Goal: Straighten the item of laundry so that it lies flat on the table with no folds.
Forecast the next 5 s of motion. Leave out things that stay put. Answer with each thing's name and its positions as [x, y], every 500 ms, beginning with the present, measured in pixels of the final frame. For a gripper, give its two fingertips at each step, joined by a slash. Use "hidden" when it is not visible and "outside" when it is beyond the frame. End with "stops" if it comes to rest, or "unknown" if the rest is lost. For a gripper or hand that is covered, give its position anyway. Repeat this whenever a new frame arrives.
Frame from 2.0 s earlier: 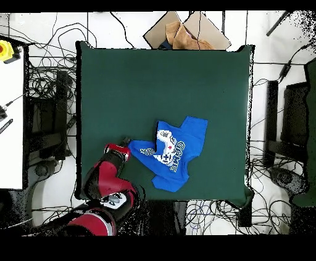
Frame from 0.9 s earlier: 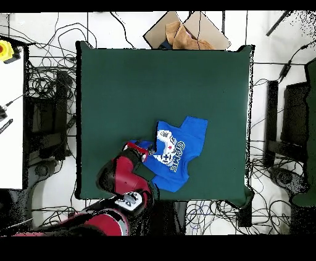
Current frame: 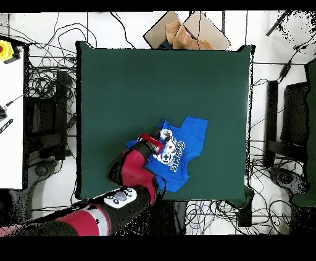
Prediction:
blue printed T-shirt: [173, 153] [175, 153] [176, 153] [176, 153] [172, 152] [168, 152] [168, 152] [169, 153] [171, 151] [169, 147] [165, 139]
gripper: [161, 131]/[169, 135] [174, 134]/[182, 137] [179, 134]/[179, 134] [176, 134]/[176, 134] [166, 133]/[166, 133] [154, 136]/[154, 136] [155, 139]/[155, 139] [160, 139]/[160, 139] [169, 132]/[169, 132] [163, 124]/[163, 124] [156, 118]/[156, 118]

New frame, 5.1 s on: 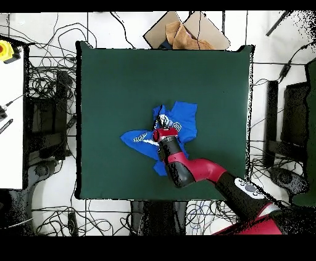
blue printed T-shirt: [164, 137] [169, 133] stops
gripper: [155, 116]/[155, 116] [164, 119]/[164, 119] [164, 121]/[167, 120] [162, 119]/[168, 121] [160, 116]/[167, 117] [158, 116]/[166, 118] [158, 119]/[166, 122] [157, 119]/[166, 122] [164, 121]/[172, 124] [163, 116]/[172, 119] [160, 115]/[169, 118]

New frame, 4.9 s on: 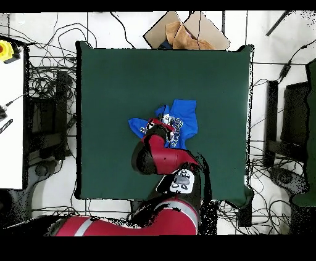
gripper: [162, 116]/[170, 119] [150, 110]/[158, 114] [139, 101]/[147, 105] [157, 101]/[165, 104] [174, 103]/[182, 106] [177, 103]/[185, 106] [165, 100]/[174, 103] [161, 97]/[170, 101] [146, 104]/[154, 107] [136, 120]/[144, 122] [150, 128]/[157, 131]

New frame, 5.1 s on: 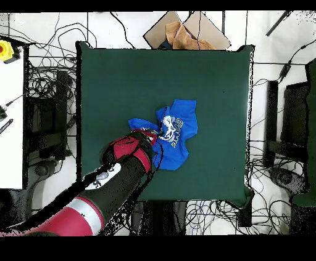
gripper: [154, 130]/[162, 132] [160, 128]/[167, 131] [163, 120]/[171, 123] [160, 113]/[167, 117] [153, 108]/[161, 112] [145, 105]/[153, 109] [146, 103]/[154, 106] [152, 105]/[160, 108] [156, 109]/[163, 112] [164, 109]/[164, 109] [170, 105]/[170, 105]

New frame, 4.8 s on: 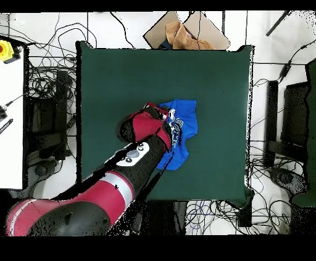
blue printed T-shirt: [169, 132] [169, 132] [169, 132] [169, 132] [170, 132] [170, 132] [170, 132] [169, 132] [167, 133] [160, 135] [146, 133]
gripper: [169, 106]/[169, 106] [166, 102]/[170, 104] [156, 100]/[163, 105] [153, 105]/[160, 109] [156, 112]/[164, 116] [159, 112]/[166, 115] [163, 113]/[163, 113] [160, 115]/[160, 115] [147, 126]/[147, 126] [129, 130]/[129, 130] [109, 126]/[109, 126]

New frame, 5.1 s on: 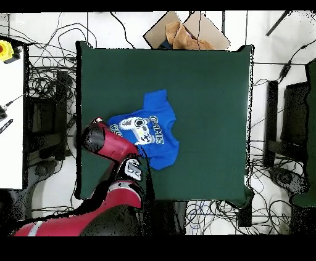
blue printed T-shirt: [143, 132] [132, 131] [130, 130] [129, 130] stops
gripper: [102, 127]/[102, 127] [89, 127]/[89, 127] [93, 121]/[93, 121] [91, 117]/[91, 117] [89, 115]/[89, 115] [88, 110]/[88, 119] [88, 108]/[88, 117] [102, 106]/[102, 116] [128, 118]/[129, 127] [152, 130]/[154, 138] [167, 144]/[169, 152]

